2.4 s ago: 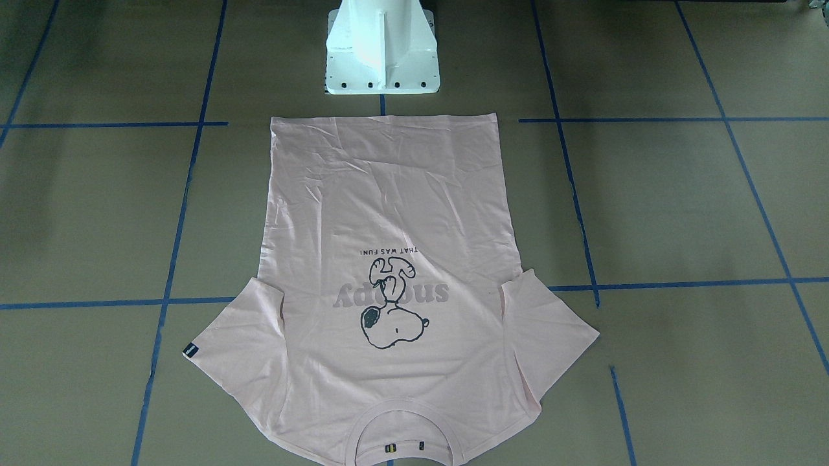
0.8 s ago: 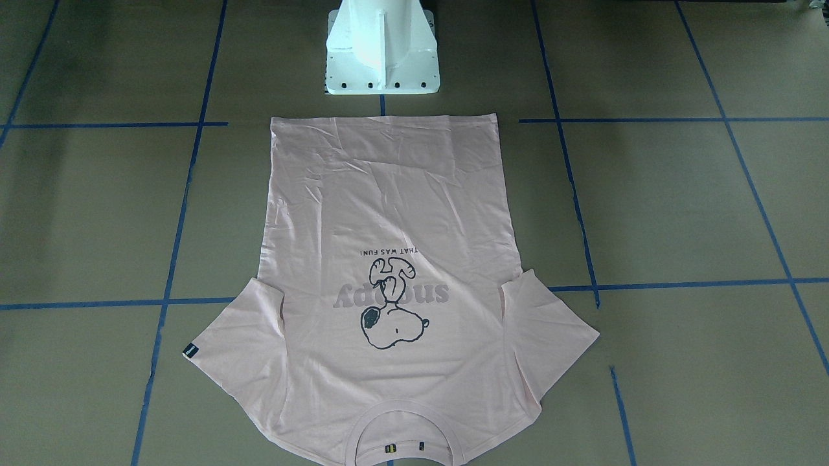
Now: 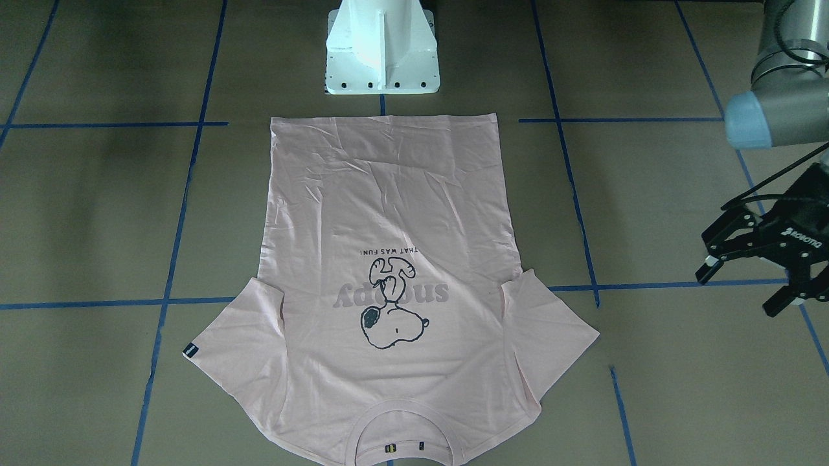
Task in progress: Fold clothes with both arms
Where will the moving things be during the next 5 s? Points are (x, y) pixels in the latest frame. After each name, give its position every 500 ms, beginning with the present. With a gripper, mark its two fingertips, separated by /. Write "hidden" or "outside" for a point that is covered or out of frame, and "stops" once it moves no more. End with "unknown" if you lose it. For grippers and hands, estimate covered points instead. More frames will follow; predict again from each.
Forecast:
robot's left gripper: (769, 311)/(705, 281) (704, 319)/(644, 295) (698, 317)/(638, 294) (689, 315)/(631, 291) (687, 315)/(629, 291) (686, 315)/(628, 291) (686, 315)/(628, 291) (686, 315)/(628, 291) (686, 315)/(628, 291) (686, 315)/(628, 291) (674, 314)/(618, 290)
robot's right gripper: outside (120, 318)/(63, 320) (202, 353)/(159, 354) (207, 363)/(175, 362) (208, 361)/(181, 361) (211, 354)/(184, 353) (211, 353)/(187, 352) (206, 355)/(205, 355) (258, 339)/(257, 339) (298, 344)/(297, 343) (324, 352)/(297, 345)

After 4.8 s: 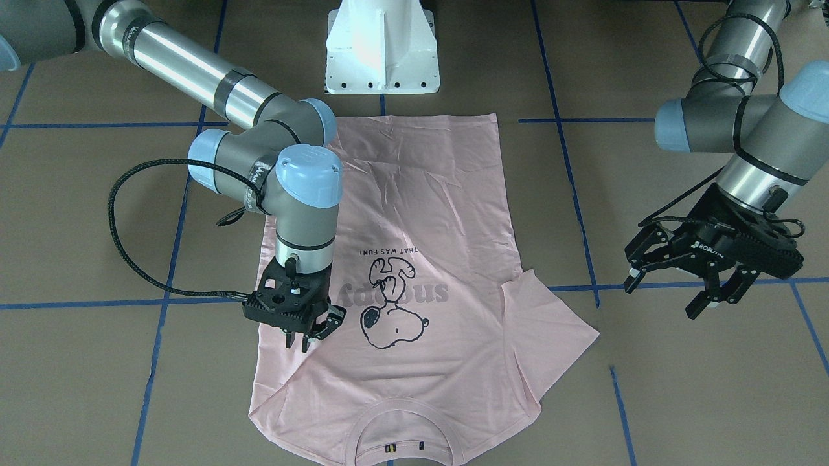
robot's left gripper: (686, 315)/(628, 291) (657, 315)/(602, 294) (633, 323)/(598, 317) (615, 337)/(591, 335) (613, 346)/(589, 344) (606, 343)/(583, 341) (597, 339)/(579, 337) (594, 338)/(584, 337) (588, 337)/(587, 337) (563, 336)/(563, 336) (517, 339)/(516, 339)
robot's right gripper: (307, 348)/(299, 346) (326, 352)/(275, 345) (232, 335)/(170, 341) (208, 324)/(145, 332) stops

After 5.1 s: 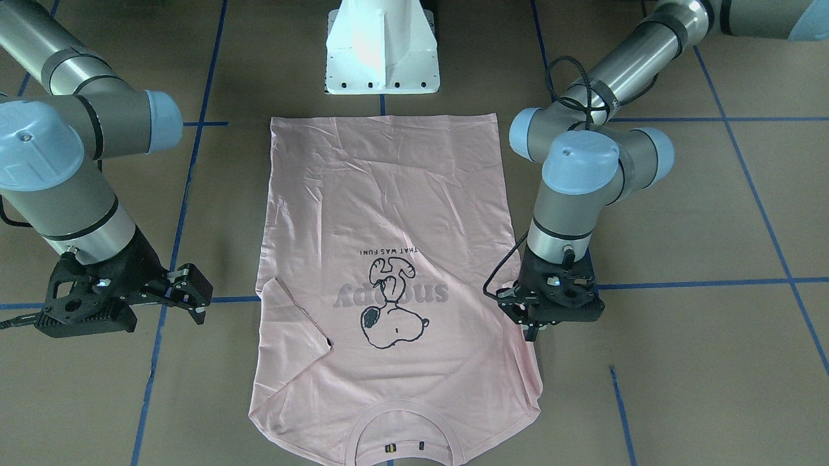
robot's left gripper: (511, 339)/(511, 339) (480, 335)/(480, 335) (474, 333)/(468, 333) (495, 298)/(450, 293) (511, 238)/(460, 223) (508, 182)/(463, 166) (494, 150)/(461, 141) (505, 136)/(477, 129) (498, 128)/(476, 123) (496, 124)/(474, 119) (502, 121)/(481, 116)
robot's right gripper: (206, 322)/(145, 330) (207, 323)/(145, 330) (208, 322)/(146, 330) (221, 312)/(162, 316) (283, 236)/(233, 235) (290, 148)/(249, 146) (298, 116)/(264, 115) stops

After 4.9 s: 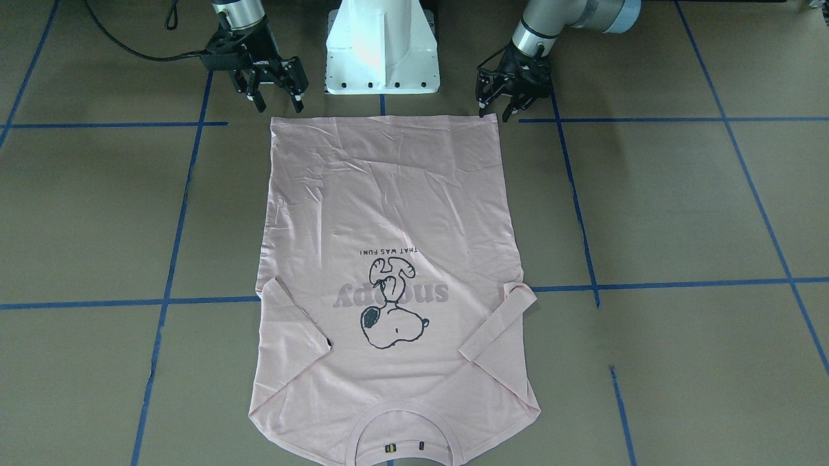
pink Snoopy T-shirt: (391, 293) (391, 293) (391, 293) (391, 293) (391, 293) (391, 293) (391, 293) (391, 291) (391, 287) (391, 282) (388, 242)
robot's left gripper: (502, 121)/(480, 116) (500, 121)/(482, 117) (492, 120)/(487, 119) (490, 119)/(489, 119) (488, 117)/(487, 117) (486, 116)/(485, 116) (484, 116)/(484, 115) (484, 115)/(483, 115) (483, 114)/(483, 114) (477, 94)/(476, 94) (467, 7)/(466, 7)
robot's right gripper: (302, 111)/(267, 111) (301, 112)/(267, 111) (301, 112)/(266, 112) (301, 112)/(266, 112) (296, 116)/(265, 114) (294, 119)/(268, 116) (291, 120)/(268, 118) (287, 122)/(274, 120) (282, 120)/(282, 120) (280, 98)/(279, 98) (258, 26)/(258, 26)

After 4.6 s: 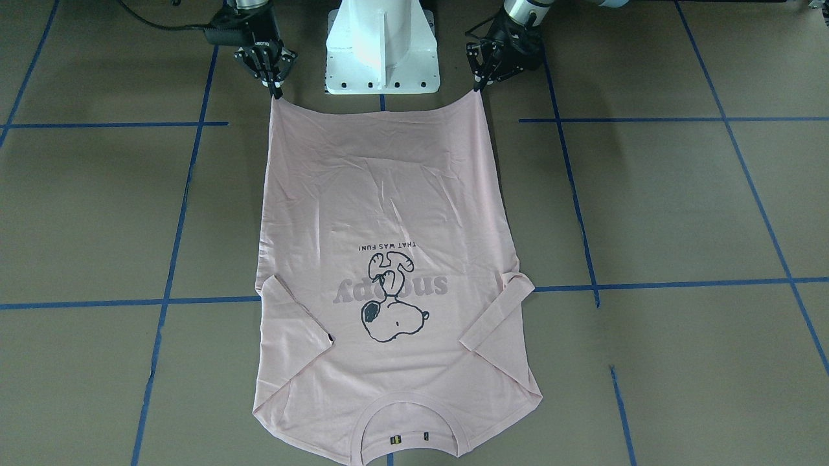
pink Snoopy T-shirt: (391, 282) (387, 226) (384, 195) (387, 224) (389, 253) (392, 263) (394, 268) stops
robot's left gripper: (474, 72)/(474, 72) outside (468, 34)/(467, 33) (499, 111)/(498, 111) (525, 193)/(524, 193) (536, 275)/(535, 274) (541, 307)/(540, 307) (558, 305)/(537, 300) (582, 260)/(534, 246) (535, 190)/(495, 180) (512, 186)/(486, 182)
robot's right gripper: (275, 79)/(275, 79) (256, 16)/(256, 16) (261, 44)/(261, 44) (248, 133)/(248, 133) (246, 225)/(246, 225) (257, 314)/(257, 314) (259, 342)/(259, 342) (281, 342)/(263, 337) (284, 312)/(231, 307) (270, 293)/(215, 289) (269, 292)/(214, 288)

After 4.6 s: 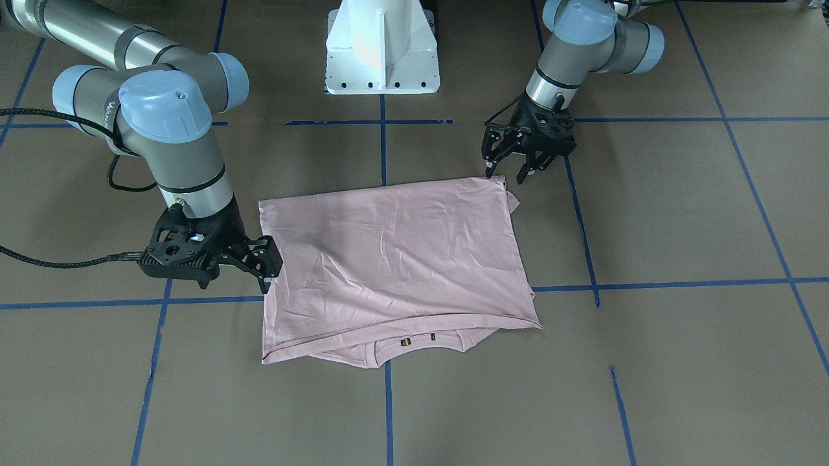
pink Snoopy T-shirt: (395, 269) (395, 269) (395, 269) (395, 269) (412, 284) (438, 307) (464, 330) (482, 338) (492, 343) stops
robot's left gripper: (521, 182)/(487, 176) (510, 188)/(485, 184) (504, 188)/(489, 186) (499, 187)/(498, 187) (536, 223)/(536, 223) (583, 317)/(583, 317) (632, 412)/(631, 412) (664, 416)/(630, 409) (653, 391)/(595, 374) (622, 374)/(568, 357) (620, 370)/(567, 353)
robot's right gripper: (269, 292)/(214, 288) (269, 292)/(214, 288) (269, 292)/(214, 288) (269, 292)/(214, 288) (268, 292)/(213, 288) (267, 293)/(212, 288) (266, 292)/(212, 288) (280, 288)/(228, 282) (342, 273)/(304, 259) (379, 274)/(352, 262) (384, 266)/(355, 254)

